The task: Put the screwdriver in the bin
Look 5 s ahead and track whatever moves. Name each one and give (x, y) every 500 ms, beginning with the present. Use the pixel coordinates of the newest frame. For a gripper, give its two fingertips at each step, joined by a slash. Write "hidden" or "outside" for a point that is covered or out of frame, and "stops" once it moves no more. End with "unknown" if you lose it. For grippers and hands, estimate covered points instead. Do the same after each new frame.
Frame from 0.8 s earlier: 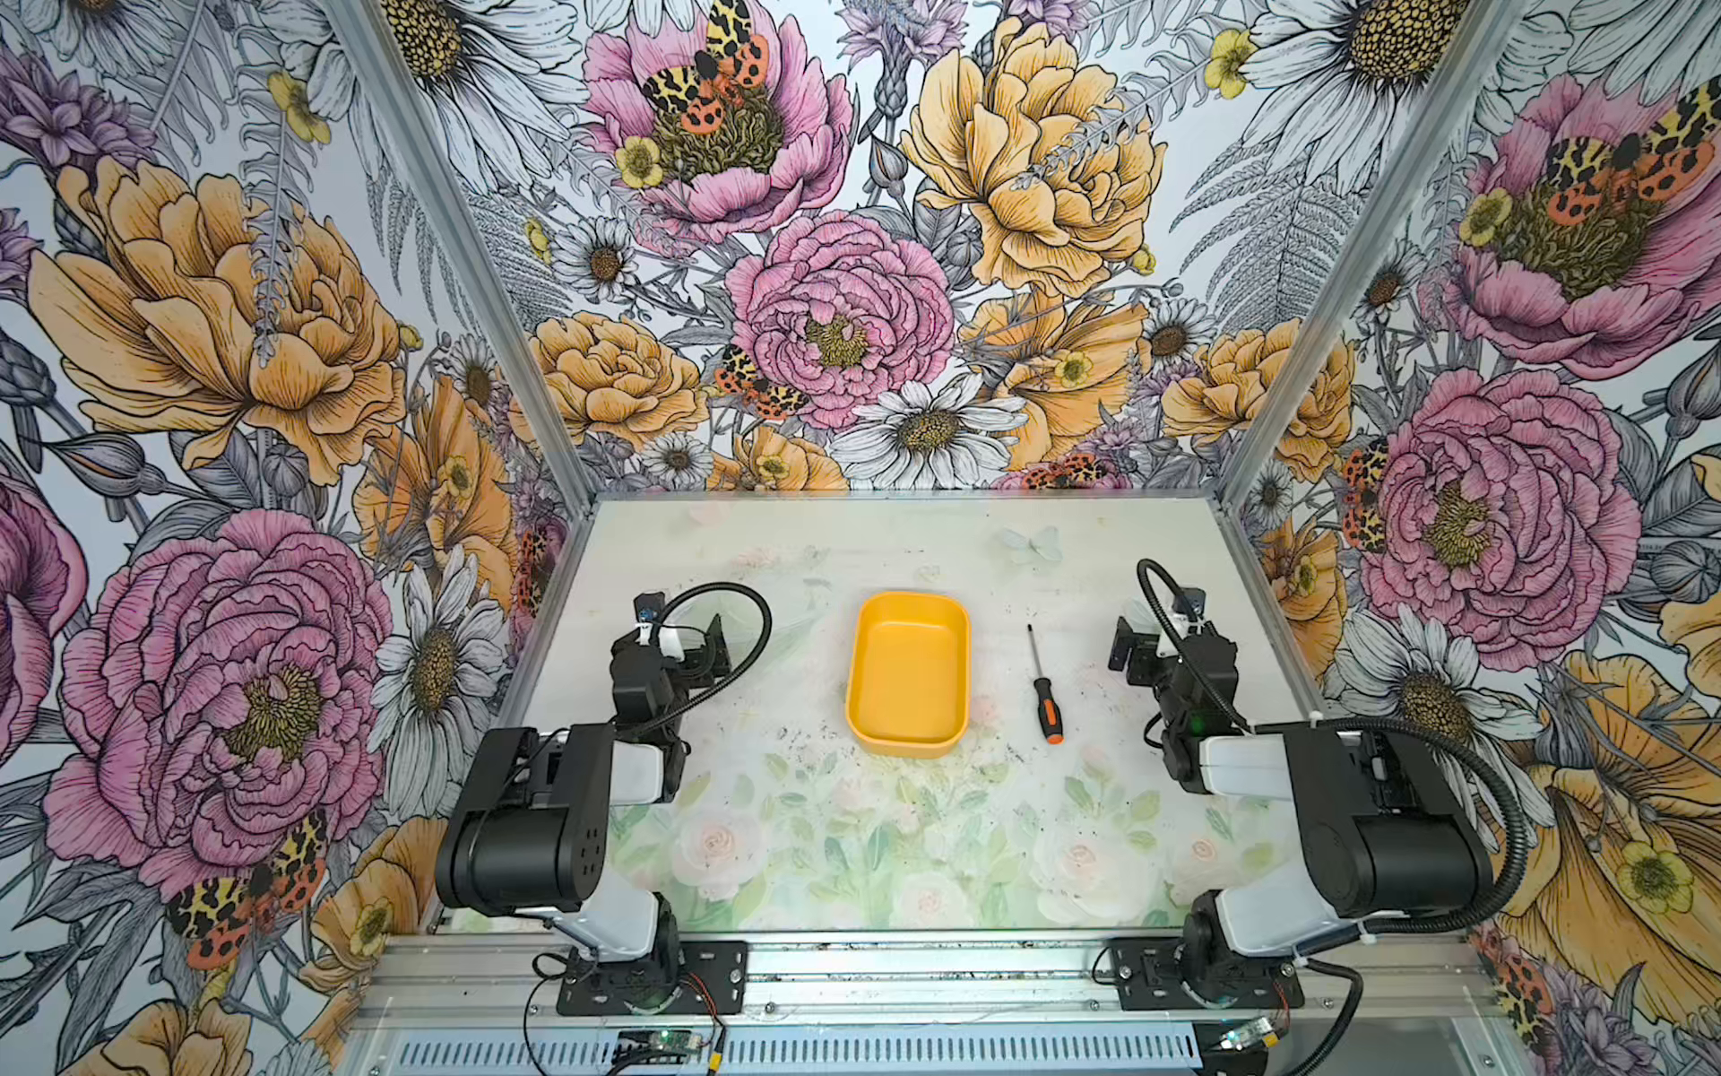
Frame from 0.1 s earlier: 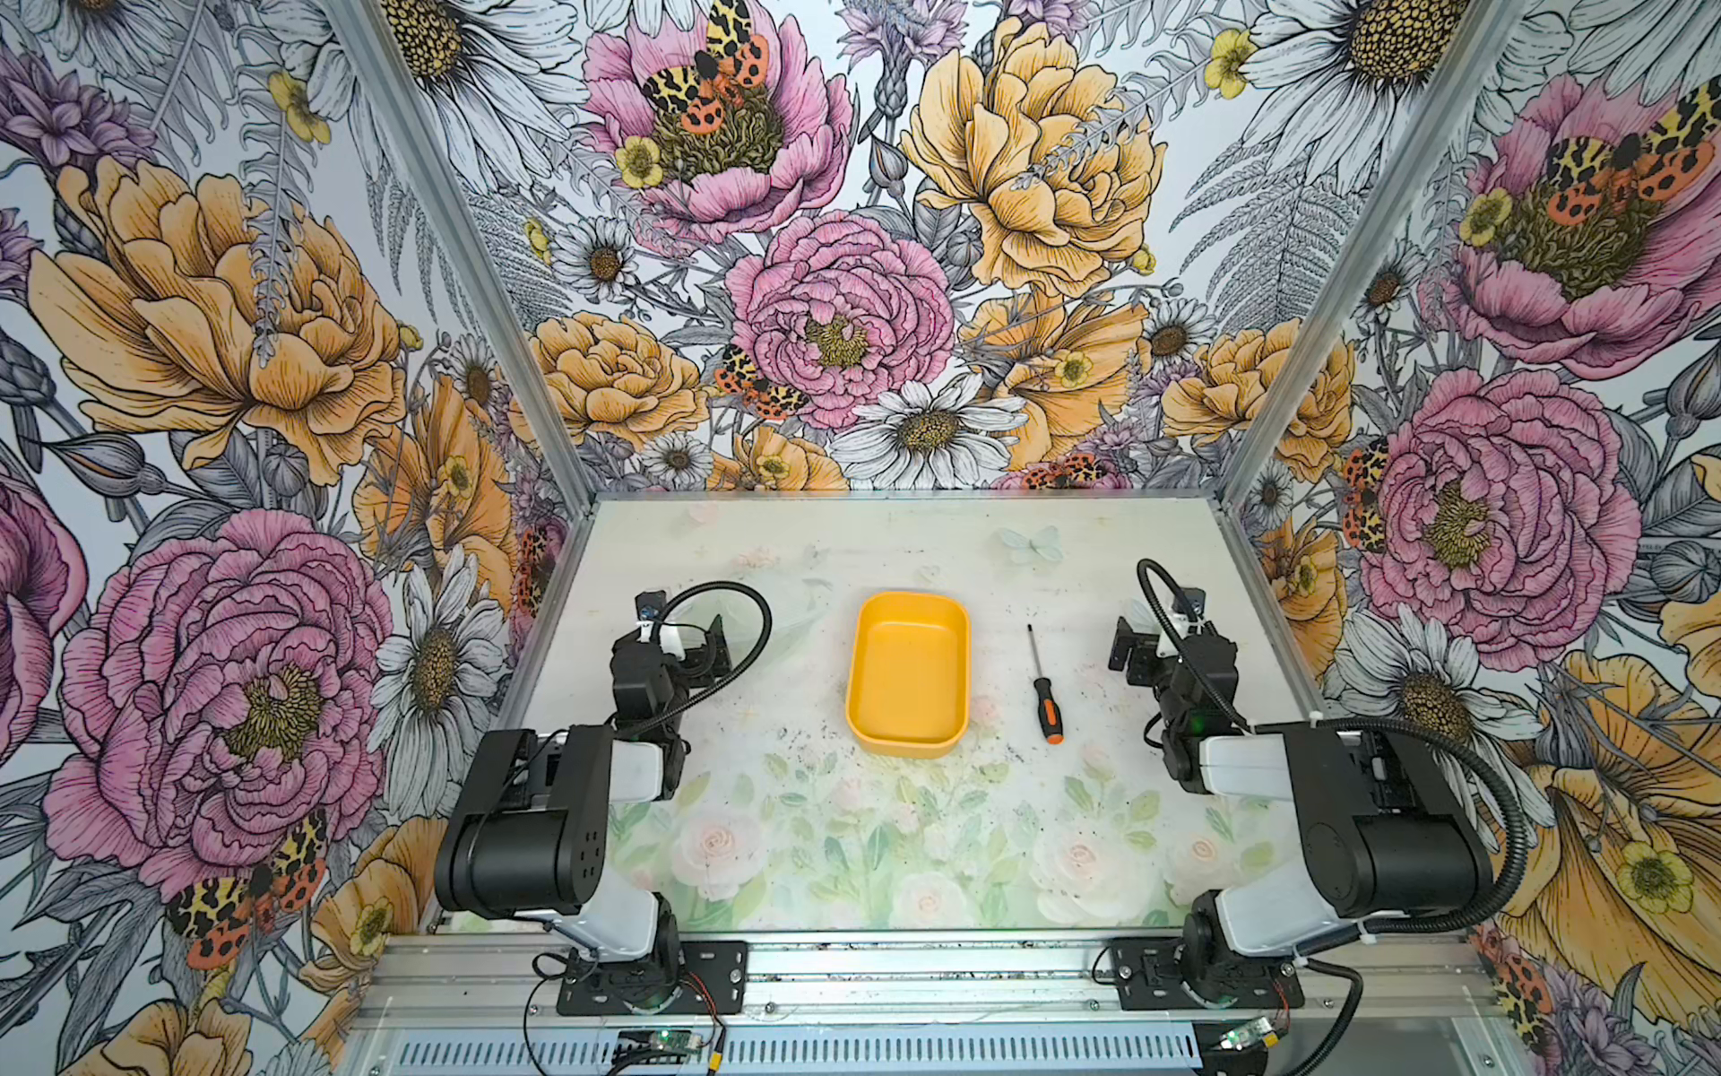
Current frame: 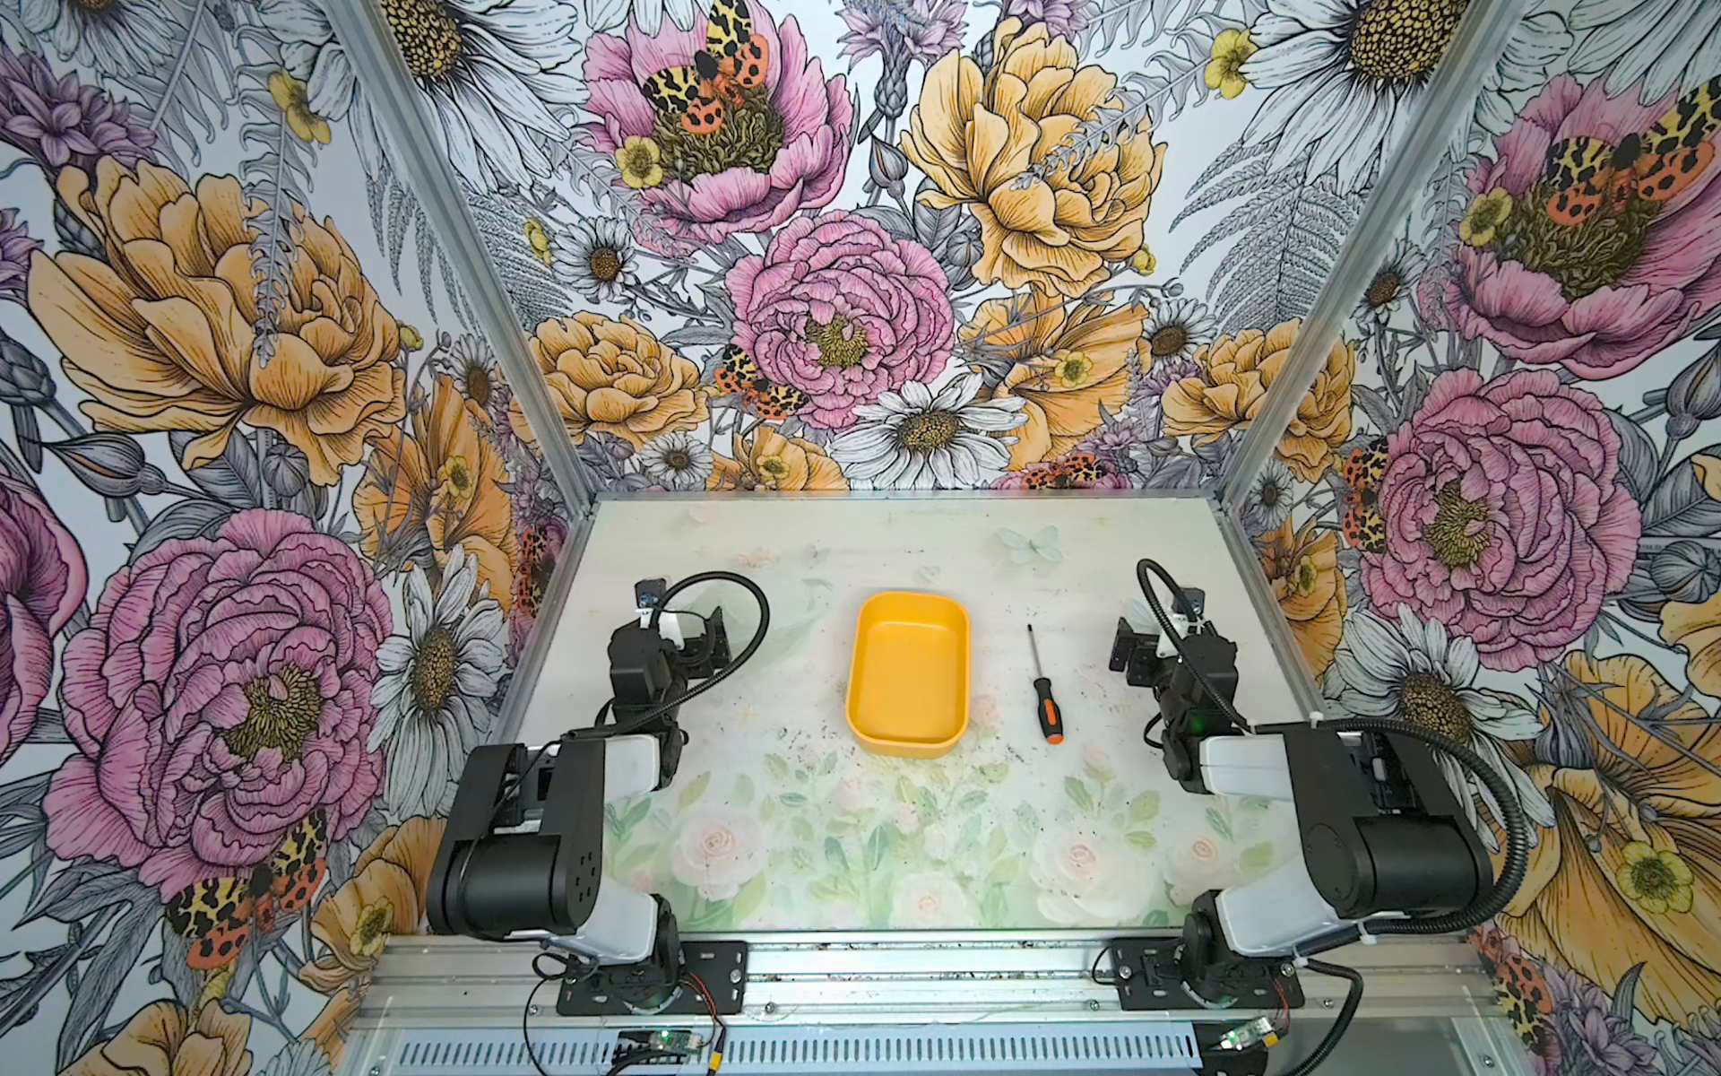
black and orange screwdriver: (1043, 689) (1043, 689) (1043, 689) (1043, 689) (1043, 689) (1043, 683) (1050, 652) (968, 564) (903, 628) (905, 664) (913, 667)
left gripper: (664, 608)/(718, 605) (723, 551)/(772, 554) (812, 605)/(839, 613) (817, 620)/(837, 633) (820, 632)/(836, 648) (820, 632)/(836, 648) (825, 637)/(841, 648) (809, 628)/(818, 637) stops
right gripper: (1119, 619)/(1170, 621) (1094, 570)/(1140, 570) (1027, 648)/(1059, 638) (1026, 683)/(1059, 675) (1027, 713)/(1059, 707) (1035, 707)/(1057, 705) (1040, 670)/(1062, 667) (952, 585)/(974, 583) (890, 648)/(911, 647) (891, 685)/(913, 685) (900, 689)/(921, 689)

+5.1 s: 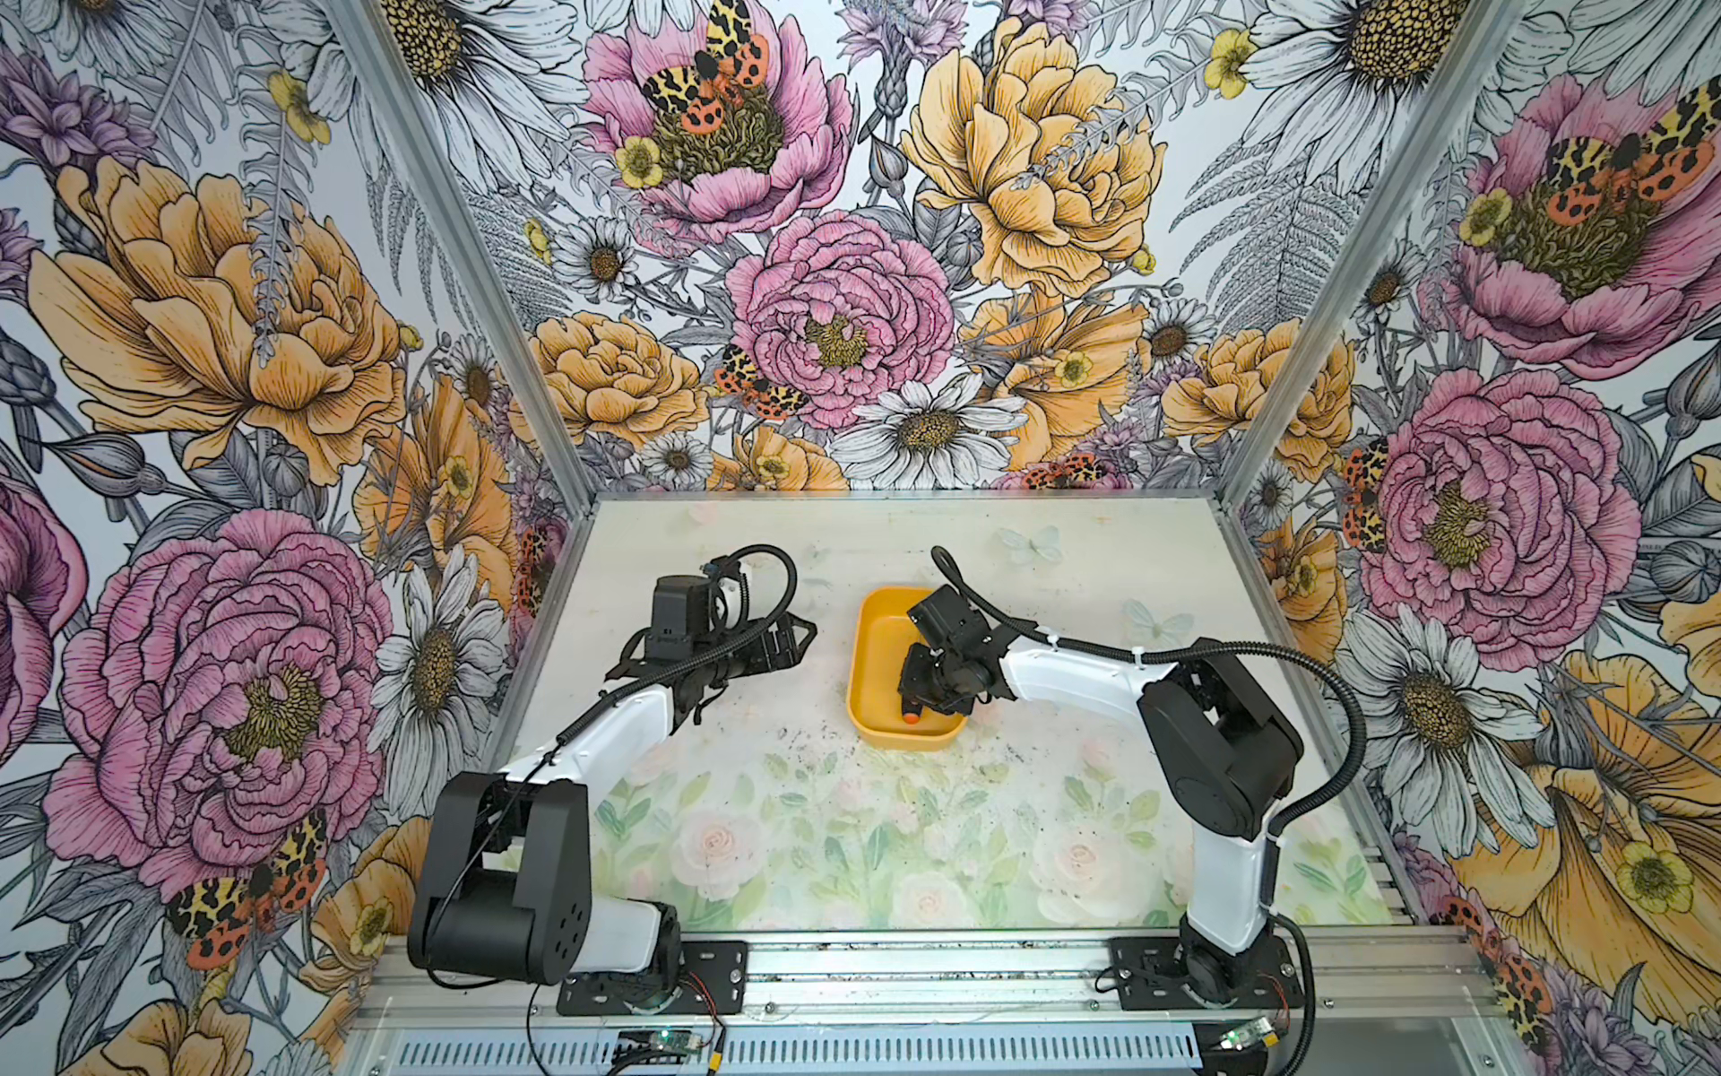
left gripper: (809, 621)/(817, 629) (809, 625)/(817, 633) (809, 627)/(817, 635) (809, 627)/(817, 635) (791, 605)/(799, 611) (702, 600)/(713, 601) (692, 602)/(702, 602) (687, 604)/(700, 603) (676, 611)/(710, 610) (665, 614)/(715, 612) (662, 613)/(715, 611)
right gripper: (901, 689)/(922, 689) (897, 685)/(924, 687) (894, 680)/(925, 683) (907, 649)/(937, 648) (987, 597)/(1006, 594) (1100, 630)/(1114, 630) (1123, 631)/(1135, 631) (1128, 626)/(1142, 626) (1122, 621)/(1154, 623) stops

